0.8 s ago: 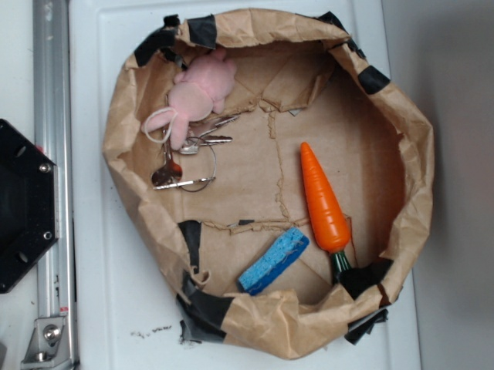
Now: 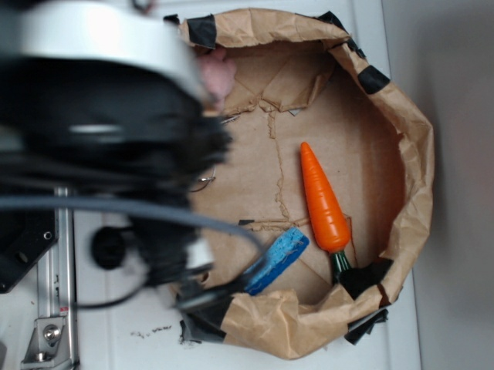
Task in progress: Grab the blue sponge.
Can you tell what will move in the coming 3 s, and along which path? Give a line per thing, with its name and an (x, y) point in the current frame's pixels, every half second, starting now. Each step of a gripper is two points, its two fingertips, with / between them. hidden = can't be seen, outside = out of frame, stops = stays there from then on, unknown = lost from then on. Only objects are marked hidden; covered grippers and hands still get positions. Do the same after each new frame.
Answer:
blue sponge: (273, 261) (273, 261) (273, 261) (252, 278) (249, 277) (229, 247) (217, 229)
black robot gripper: (131, 181)/(208, 173) (176, 198)/(257, 195) (220, 216)/(305, 216) (211, 245)/(292, 245) (224, 268)/(274, 268) (205, 239)/(254, 239) (194, 221)/(242, 221)

